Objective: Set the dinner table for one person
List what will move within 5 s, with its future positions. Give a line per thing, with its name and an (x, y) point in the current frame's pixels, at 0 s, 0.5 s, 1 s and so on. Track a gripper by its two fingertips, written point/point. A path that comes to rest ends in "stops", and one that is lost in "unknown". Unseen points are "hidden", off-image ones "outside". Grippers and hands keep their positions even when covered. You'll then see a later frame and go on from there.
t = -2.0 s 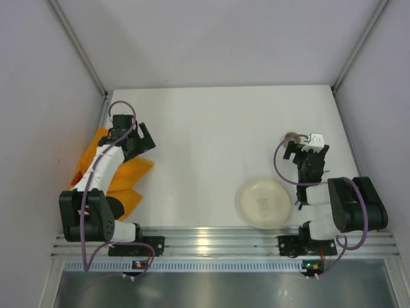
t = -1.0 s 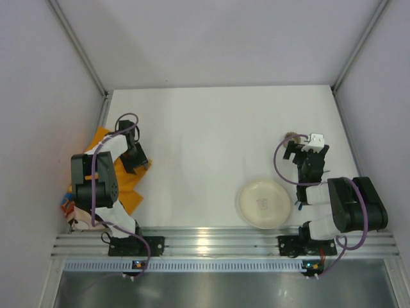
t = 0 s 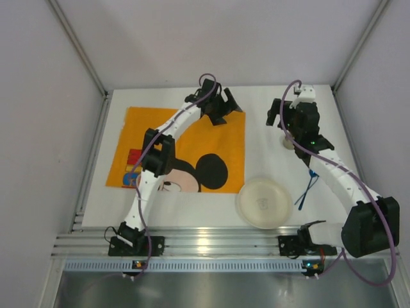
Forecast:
orange Mickey Mouse placemat: (180, 151) (193, 145) stops
cream round plate: (264, 203) (264, 203) (264, 203) (263, 184) (261, 151) (225, 132) (192, 139) (192, 143) stops
small beige cup: (291, 141) (291, 141) (291, 141) hidden hidden (291, 141) hidden (291, 141) (291, 141) (281, 130) (259, 118)
robot's left gripper: (225, 121)/(240, 111) (192, 114)/(211, 104) (171, 165)/(190, 160) (173, 166)/(192, 160) (171, 167)/(190, 161) (158, 165)/(179, 159) (135, 172)/(157, 163) (141, 176)/(162, 167) (144, 176)/(165, 168) (142, 176)/(163, 167) (142, 173)/(163, 165)
robot's right gripper: (269, 112)/(292, 114) (273, 130)/(292, 138) (284, 182)/(305, 196) (284, 206)/(295, 214) (290, 185)/(290, 185) (240, 137)/(241, 137) (204, 141)/(221, 146) (292, 113)/(309, 126) (294, 138)/(305, 145) (297, 147)/(297, 147) (248, 109)/(248, 109)

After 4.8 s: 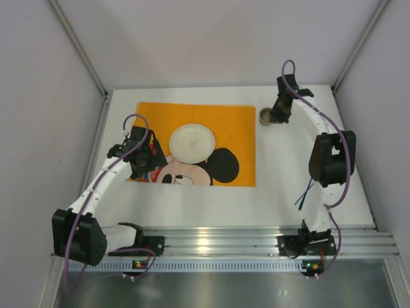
small beige cup: (267, 116) (248, 120) (241, 124) stops
blue metal fork: (311, 186) (311, 186) (311, 186) (311, 186) (311, 186) (310, 187) (295, 174) (250, 162) (226, 157) stops
robot's left gripper: (142, 175)/(163, 166) (141, 172)/(162, 164) (142, 175)/(163, 167) (151, 182)/(170, 173) (150, 183)/(170, 174) (151, 184)/(170, 174) (151, 183)/(170, 174) (150, 178)/(170, 169) (147, 178)/(167, 169) stops
robot's right gripper: (273, 122)/(274, 123) (245, 126)/(246, 126) (265, 128)/(285, 136) (320, 161)/(338, 176) (316, 176)/(324, 183) (320, 179)/(320, 180) (303, 161)/(303, 161) (234, 141)/(235, 141) (216, 140)/(235, 141) (289, 155)/(310, 165) (306, 183)/(316, 189)

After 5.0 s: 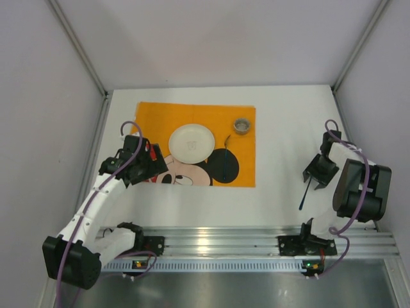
blue metal spoon: (309, 185) (295, 167) (248, 131) (193, 138) (161, 148) stops
robot's left gripper: (146, 178)/(166, 169) (144, 178)/(165, 169) (139, 168)/(160, 159) (131, 173)/(153, 162) (127, 178)/(150, 168) (127, 176)/(151, 167) (125, 151)/(148, 145) (153, 141)/(173, 135) (223, 131)/(232, 131) (222, 149)/(229, 149) (226, 150)/(226, 150)
robot's right gripper: (307, 182)/(316, 188) (311, 183)/(312, 183) (249, 125)/(249, 126) (162, 137)/(162, 137) (157, 143)/(161, 144) (150, 132)/(165, 137) (222, 128)/(243, 122) (246, 168)/(269, 163) (257, 170)/(281, 168) (270, 169)/(294, 170) (267, 170)/(292, 172)

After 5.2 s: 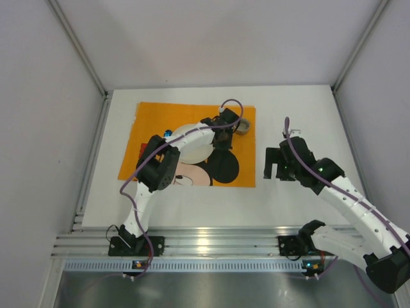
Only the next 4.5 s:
blue metal fork: (225, 157) (156, 146) (144, 152) stops
blue metal spoon: (163, 149) (163, 149) (163, 149) (163, 149) (163, 149) (166, 146) (174, 134) (226, 150) (230, 153) (231, 155)
robot's left gripper: (225, 149)/(225, 149) (155, 122)/(155, 122) (143, 144)/(145, 144) (151, 139)/(160, 139) (161, 147)/(167, 147) (165, 145)/(165, 145) (165, 133)/(166, 133) (231, 153)/(231, 153) (224, 148)/(239, 147) (134, 153)/(156, 147)
robot's right gripper: (266, 171)/(290, 172) (259, 170)/(283, 171) (258, 171)/(281, 171) (259, 171)/(282, 171) (261, 170)/(284, 170) (264, 170)/(288, 169) (264, 169)/(287, 169) (264, 166)/(288, 166) (268, 168)/(292, 169) (268, 154)/(292, 154)

